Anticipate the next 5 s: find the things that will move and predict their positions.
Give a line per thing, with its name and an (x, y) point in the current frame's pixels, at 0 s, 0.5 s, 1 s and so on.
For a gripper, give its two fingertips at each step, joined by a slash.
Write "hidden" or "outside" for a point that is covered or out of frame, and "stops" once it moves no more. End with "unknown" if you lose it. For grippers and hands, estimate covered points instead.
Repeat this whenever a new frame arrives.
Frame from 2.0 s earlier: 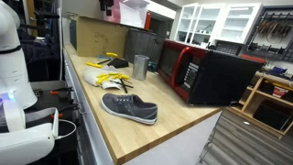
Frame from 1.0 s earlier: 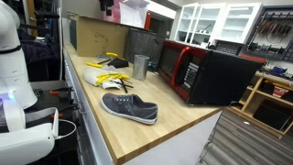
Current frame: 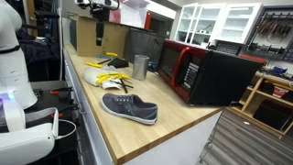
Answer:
gripper: (100, 46)/(99, 43) (93, 60)/(98, 58) (98, 67)/(105, 65) (101, 72)/(108, 71) (101, 72)/(107, 71) (100, 76)/(107, 75) (104, 77)/(107, 76) (105, 77)/(106, 77) (102, 74)/(103, 74) (105, 64)/(107, 63) (97, 67)/(102, 66)

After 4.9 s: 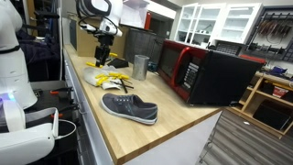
yellow T-handle hex key: (102, 77) (102, 77) (102, 77) (102, 77) (101, 78) (101, 78) (103, 72) (107, 64) (113, 54) (120, 46) (126, 43)
gripper: (99, 66)/(103, 65) (99, 71)/(104, 70) (102, 74)/(108, 73) (103, 77)/(108, 76) (105, 78)/(106, 77) (105, 78)/(106, 78) (105, 77)/(106, 76) (111, 68)/(113, 67) (118, 56)/(119, 56) (124, 49)/(125, 48) (130, 45)/(131, 44)

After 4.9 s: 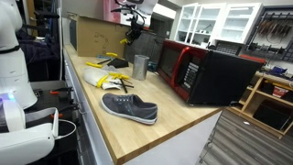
yellow T-handle hex key: (125, 43) (130, 44) (135, 48) (138, 52) (141, 58) stops
gripper: (129, 45)/(130, 45) (134, 45)/(135, 45) (136, 53)/(137, 52) (141, 56)/(142, 56) (142, 56)/(148, 54) (139, 51)/(146, 47) (137, 47)/(140, 46) (141, 47)/(140, 48) (142, 49)/(139, 49) (150, 53)/(144, 52) (149, 59)/(142, 57)

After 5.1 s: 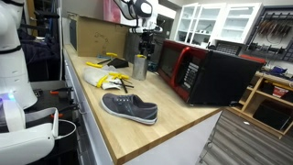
yellow T-handle hex key: (141, 58) (141, 59) (142, 59) (142, 59) (142, 59) (142, 59) (142, 59) (141, 58) (141, 51) (137, 40) (137, 38)
gripper: (148, 60)/(141, 58) (144, 63)/(142, 62) (148, 60)/(142, 58) (149, 54)/(142, 53) (149, 56)/(140, 55) (147, 58)/(142, 57) (147, 58)/(145, 58) (147, 57)/(145, 57) (147, 51)/(145, 51) (146, 40)/(145, 41) (141, 34)/(140, 35)

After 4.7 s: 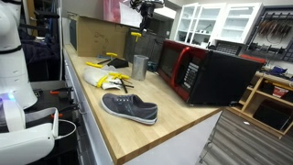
yellow T-handle hex key: (136, 36) (138, 39) (140, 42) (142, 45) (141, 51) (139, 56) (142, 59) stops
gripper: (143, 37)/(142, 38) (141, 34)/(141, 35) (145, 42)/(145, 43) (148, 44)/(148, 45) (145, 52)/(145, 52) (145, 57)/(145, 57) (147, 56)/(147, 57) (147, 51)/(147, 52) (147, 47)/(147, 48) (142, 52)/(144, 52) (140, 54)/(143, 54)

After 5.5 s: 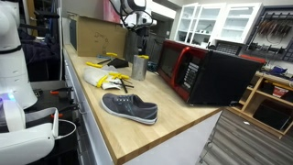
yellow T-handle hex key: (142, 59) (142, 59) (142, 59) (142, 59) (142, 59) (142, 59) (143, 57) (144, 49) (139, 37) (135, 36) (131, 38)
gripper: (141, 55)/(144, 55) (140, 57)/(143, 56) (143, 58)/(145, 58) (145, 58)/(145, 58) (144, 58)/(145, 57) (144, 58)/(144, 57) (144, 57)/(144, 57) (145, 48)/(146, 48) (141, 36)/(142, 36) (137, 30)/(137, 30) (132, 37)/(133, 37)

